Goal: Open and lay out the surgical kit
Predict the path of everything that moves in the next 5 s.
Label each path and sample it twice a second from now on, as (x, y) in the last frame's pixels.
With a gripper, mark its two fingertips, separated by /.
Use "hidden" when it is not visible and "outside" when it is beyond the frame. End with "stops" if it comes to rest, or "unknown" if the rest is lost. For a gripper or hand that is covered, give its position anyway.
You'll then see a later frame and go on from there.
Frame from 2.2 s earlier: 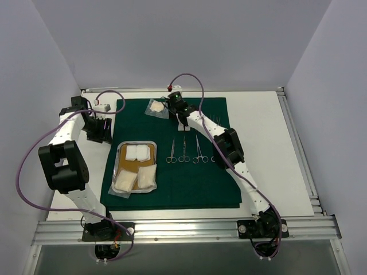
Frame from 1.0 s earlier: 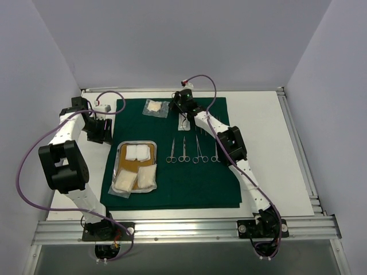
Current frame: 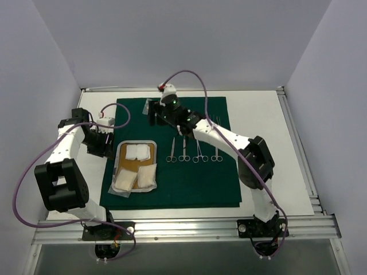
clear pouch of cream gloves: (147, 177) (147, 177) (147, 177) (147, 177) (149, 176) (137, 121) (140, 109) (137, 113) (135, 113) (135, 112) (139, 112)
robot's left gripper: (104, 157)/(114, 159) (103, 160)/(113, 162) (102, 160)/(113, 162) (102, 160)/(113, 162) (102, 160)/(113, 162) (100, 145)/(112, 147) (100, 146)/(112, 148) (107, 123)/(119, 123) (124, 108)/(134, 110) (130, 113)/(131, 113) (127, 113)/(135, 114)
robot's right gripper: (148, 117)/(160, 115) (149, 172)/(157, 170) (148, 172)/(154, 170) (149, 173)/(152, 172) (151, 170)/(151, 170) (141, 114)/(141, 114) (143, 106)/(143, 106) (139, 108)/(139, 108) (138, 110)/(138, 110) (138, 108)/(138, 108) (142, 111)/(142, 111)

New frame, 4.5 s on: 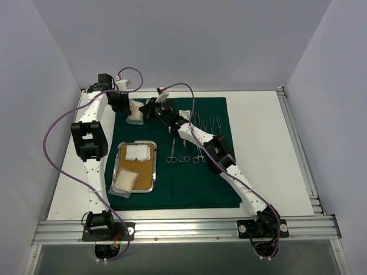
clear pouch of cream gloves: (135, 112) (139, 112) (138, 107) (137, 104) (133, 103) (133, 106) stops
robot's left gripper: (130, 113)/(131, 113) (127, 114)/(134, 114) (128, 117)/(136, 117) (133, 111)/(134, 111) (131, 107)/(131, 107) (131, 112)/(134, 111) (122, 112)/(131, 112) (118, 109)/(128, 110) (118, 106)/(128, 107) (106, 128)/(117, 130) (109, 163)/(116, 164)
robot's right gripper: (138, 108)/(138, 108) (143, 110)/(143, 110) (142, 104)/(142, 104) (141, 101)/(141, 101) (151, 105)/(158, 105) (154, 102)/(161, 102) (157, 105)/(165, 105) (149, 111)/(156, 110) (136, 147)/(142, 143) (138, 173)/(146, 170) (132, 177)/(138, 177)

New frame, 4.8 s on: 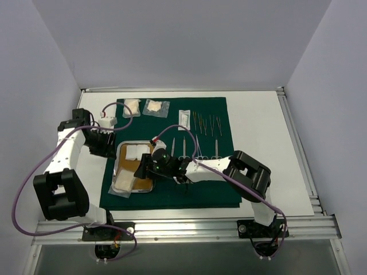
clear pouch of cream gloves: (124, 182) (122, 182) (121, 183) (122, 181) (127, 172) (140, 143) (161, 123) (173, 109) (174, 107) stops
robot's left gripper: (108, 156)/(116, 158) (114, 166)/(119, 168) (118, 170)/(121, 172) (120, 173)/(122, 174) (111, 168)/(115, 169) (104, 150)/(111, 153) (106, 133)/(114, 134) (110, 136)/(118, 137) (110, 135)/(118, 137) (110, 135)/(119, 137) (114, 137)/(121, 139)
robot's right gripper: (135, 175)/(141, 175) (132, 180)/(138, 180) (126, 178)/(131, 179) (125, 176)/(128, 176) (130, 173)/(130, 173) (147, 128)/(147, 128) (173, 93)/(173, 93) (177, 104)/(177, 104) (178, 102)/(178, 102) (178, 102)/(183, 103) (169, 108)/(174, 108)

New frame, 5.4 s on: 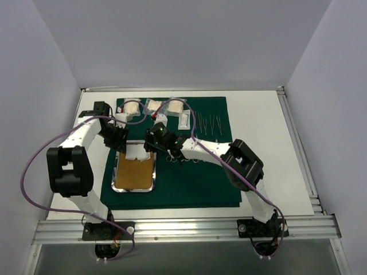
folded white gauze pad: (143, 152) (143, 152) (143, 152) (144, 151) (144, 151) (146, 141) (148, 125) (148, 128) stops
robot's left gripper: (121, 151)/(126, 153) (126, 153)/(131, 154) (127, 155)/(132, 156) (127, 155)/(132, 156) (127, 155)/(132, 156) (127, 155)/(132, 156) (127, 153)/(132, 155) (127, 153)/(132, 155) (126, 150)/(132, 151) (110, 152)/(117, 152) (116, 156)/(122, 157)
robot's right gripper: (145, 146)/(149, 146) (143, 151)/(148, 151) (142, 151)/(146, 151) (143, 151)/(144, 151) (147, 151)/(147, 151) (147, 143)/(147, 143) (150, 122)/(150, 122) (151, 126)/(151, 126) (150, 125)/(157, 126) (132, 141)/(139, 141) (134, 152)/(139, 152)

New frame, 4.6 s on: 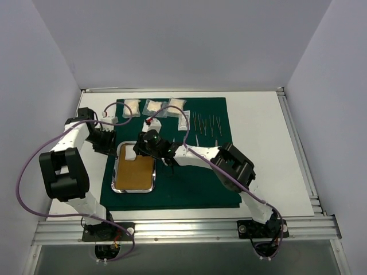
folded white gauze pad: (131, 152) (131, 152) (130, 152) (139, 139) (150, 123) (158, 118) (161, 125) stops
robot's left gripper: (110, 154)/(117, 155) (118, 157)/(124, 158) (122, 157)/(126, 157) (122, 156)/(126, 157) (116, 145)/(122, 146) (116, 144)/(122, 145) (116, 145)/(122, 146) (116, 145)/(122, 146) (113, 143)/(120, 145) (104, 146)/(113, 148) (82, 147)/(92, 146)
robot's right gripper: (134, 147)/(137, 147) (133, 151)/(137, 151) (130, 150)/(133, 150) (130, 150)/(130, 150) (136, 136)/(136, 136) (159, 112)/(159, 112) (164, 125)/(164, 125) (162, 122)/(167, 123) (162, 109)/(179, 111) (257, 118)/(274, 129) (272, 126)/(289, 138)

